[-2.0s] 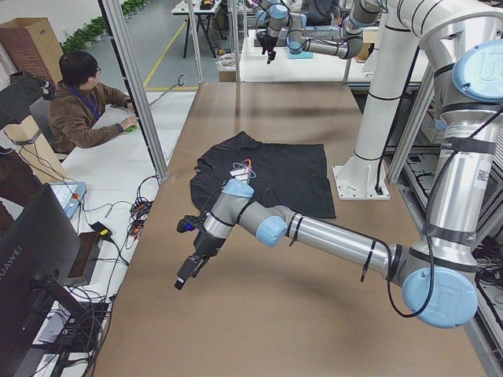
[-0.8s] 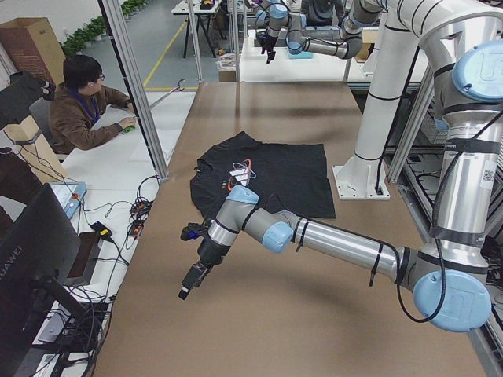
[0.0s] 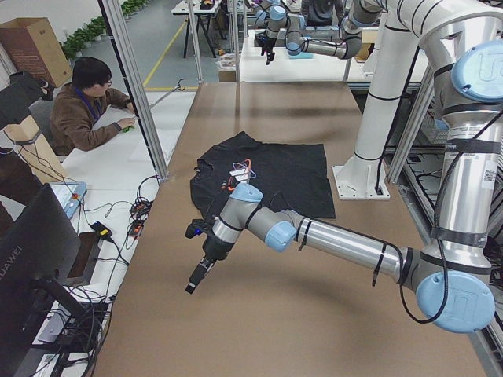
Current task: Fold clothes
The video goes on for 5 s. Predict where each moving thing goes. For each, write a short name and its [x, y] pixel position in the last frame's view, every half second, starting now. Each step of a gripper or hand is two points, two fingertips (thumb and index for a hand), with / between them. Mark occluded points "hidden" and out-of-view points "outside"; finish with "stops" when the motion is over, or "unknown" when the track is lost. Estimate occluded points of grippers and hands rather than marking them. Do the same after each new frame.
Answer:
left gripper: [189, 293]/[191, 289] [200, 264]/[204, 259] [201, 248]/[205, 243] [200, 235]/[203, 231] [198, 222]/[201, 218] [197, 220]/[199, 216] stops
right gripper: [266, 65]/[268, 64] [255, 72]/[257, 70] [250, 85]/[252, 83] [247, 100]/[248, 98] [243, 115]/[245, 113] [242, 125]/[244, 123] [242, 132]/[244, 130] [243, 134]/[245, 133] [244, 133]/[246, 132] [243, 131]/[245, 131] [239, 137]/[240, 137]
hand on the left: [132, 119]/[135, 123] [132, 119]/[135, 123] [132, 118]/[135, 122] [131, 118]/[134, 122] [131, 118]/[134, 122] [119, 120]/[123, 124] [111, 123]/[115, 127] [110, 125]/[115, 128] [117, 122]/[122, 125] [126, 117]/[131, 120] [128, 119]/[133, 122]
hand on the right: [130, 109]/[134, 113] [130, 109]/[134, 113] [130, 111]/[134, 115] [130, 112]/[134, 117] [130, 114]/[134, 119] [126, 117]/[133, 121] [123, 120]/[132, 123] [123, 120]/[131, 123] stops

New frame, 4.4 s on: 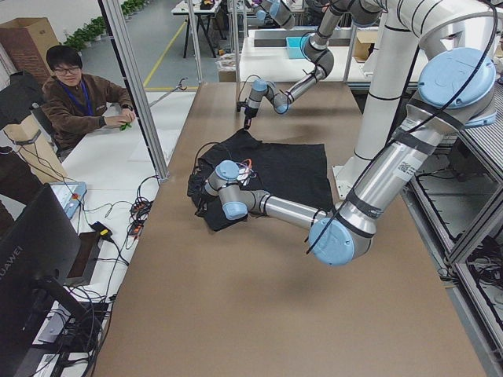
left gripper: [196, 216]/[199, 213] [197, 217]/[199, 214] [197, 218]/[200, 215] [198, 220]/[200, 217] [200, 223]/[203, 219] [203, 224]/[206, 221] [206, 226]/[209, 223] [209, 228]/[212, 225] [213, 232]/[215, 230] [214, 230]/[216, 228] [214, 227]/[216, 225]
right gripper: [244, 130]/[246, 130] [239, 136]/[241, 136] [235, 142]/[236, 141] [231, 147]/[233, 146] [230, 149]/[231, 148] [230, 149]/[232, 148] [231, 149]/[232, 147] [232, 149]/[233, 146] stops

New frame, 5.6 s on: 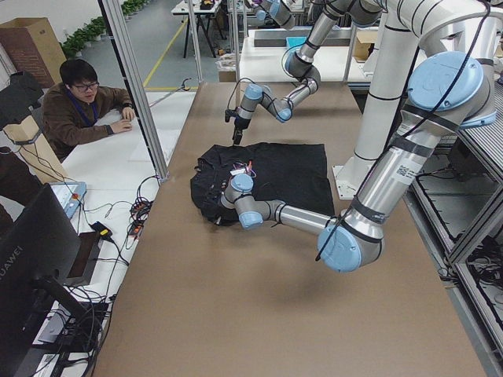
left gripper: [215, 223]/[217, 221] [219, 204]/[221, 203] [223, 185]/[225, 184] [227, 177]/[229, 175] [231, 174]/[233, 172] [228, 172]/[230, 170] [221, 171]/[223, 168] [215, 170]/[217, 167] [219, 171]/[221, 168] [223, 172]/[225, 169] [236, 177]/[238, 173]
right gripper: [234, 147]/[236, 145] [235, 147]/[236, 145] [235, 147]/[236, 145] [236, 147]/[237, 145] [236, 147]/[238, 145] [237, 147]/[238, 144] [237, 146]/[239, 144] [237, 146]/[239, 144] [239, 145]/[240, 143] [240, 145]/[241, 142] [251, 139]/[253, 137]

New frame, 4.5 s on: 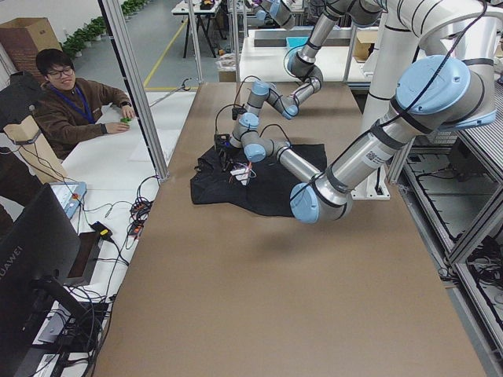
left gripper: [223, 172]/[226, 169] [237, 177]/[239, 173] [250, 182]/[252, 178] [259, 191]/[261, 187] [266, 202]/[268, 198] [275, 209]/[277, 205] [282, 215]/[284, 211] [282, 215]/[285, 212] stops
right gripper: [240, 145]/[241, 142] [252, 139]/[253, 136] [263, 133]/[265, 130] [274, 128]/[276, 125] [284, 126]/[286, 123] [296, 133]/[298, 131] [306, 139]/[308, 137] [311, 142]/[313, 139] [317, 144]/[317, 142] [319, 145]/[320, 143] [321, 145]/[321, 144]
hand on the left: [124, 123]/[130, 126] [125, 122]/[130, 125] [125, 121]/[131, 124] [125, 121]/[130, 123] [116, 115]/[120, 117] [69, 90]/[74, 87] [33, 72]/[38, 66] [24, 73]/[29, 68] [14, 74]/[20, 69] outside outside

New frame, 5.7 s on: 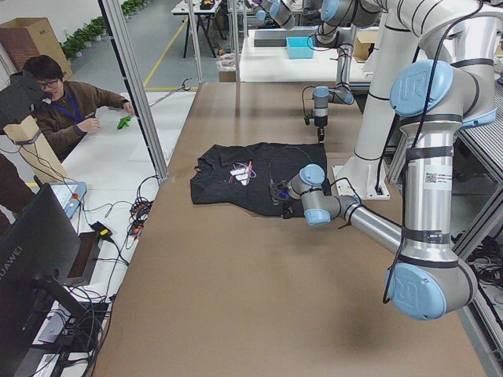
black T-shirt: [265, 177] [265, 177] [265, 177] [265, 177] [265, 177] [265, 177] [265, 177] [266, 176] [274, 174] [282, 172] [286, 171]
left gripper: [284, 218]/[286, 215] [296, 215]/[298, 212] [308, 212]/[310, 209] [317, 216]/[319, 213] [326, 220]/[328, 217] [331, 220]/[333, 218] [330, 215]/[332, 213] [330, 206]/[332, 204] [332, 201]/[334, 199] [334, 195]/[336, 194] [331, 191]/[333, 189]
right gripper: [321, 144]/[321, 143] [321, 143]/[321, 142] [321, 142]/[321, 141] [321, 142]/[321, 141] [321, 141]/[321, 140] [321, 141]/[321, 140] [321, 140]/[322, 139] [323, 138]/[323, 137] [326, 129]/[327, 128] [330, 119]/[331, 118] [329, 111]/[330, 110]
hand on the left: [96, 120]/[101, 126] [112, 119]/[117, 123] [126, 118]/[131, 121] [122, 116]/[127, 119] [117, 114]/[122, 117] stops
hand on the right: [126, 112]/[131, 115] [126, 111]/[131, 115] [125, 111]/[131, 115] [119, 112]/[123, 117] [113, 114]/[116, 118] stops

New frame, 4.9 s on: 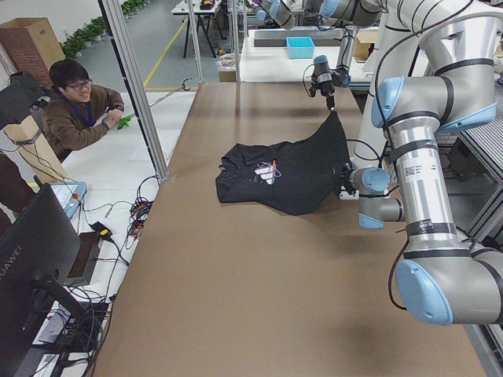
black T-shirt: [288, 170] [279, 171] [271, 171] [263, 171] [259, 171] [254, 171] [251, 171] [250, 171] [249, 173] [248, 176] [247, 178]
left gripper: [336, 191]/[337, 189] [317, 189]/[319, 188] [299, 188]/[301, 187] [282, 187]/[283, 185] [267, 186]/[268, 185] [252, 186]/[253, 184] [239, 189]/[240, 187] [228, 195]/[230, 193] [224, 196]/[226, 193] [225, 193]/[227, 189] [225, 190]/[228, 186]
right gripper: [332, 112]/[334, 111] [316, 110]/[317, 109] [299, 109]/[300, 108] [283, 108]/[284, 107] [271, 112]/[273, 112] [259, 117]/[261, 116] [250, 119]/[251, 118] [242, 119]/[244, 118] [238, 120]/[240, 119] stops
hand on the left: [116, 112]/[121, 115] [116, 112]/[121, 115] [116, 112]/[121, 115] [115, 112]/[121, 116] [115, 112]/[120, 116] [114, 112]/[120, 116] [114, 113]/[120, 116] [115, 114]/[120, 117] [117, 115]/[123, 118] [121, 118]/[127, 121] [124, 119]/[130, 123]
hand on the right: [110, 115]/[113, 119] [110, 115]/[113, 119] [110, 115]/[113, 119] [109, 113]/[112, 117] [99, 104]/[101, 104] [90, 95]/[89, 90] [85, 89]/[82, 82] [84, 87]/[79, 80] [86, 94]/[81, 90] [91, 106]/[87, 107] [95, 115]/[92, 120]

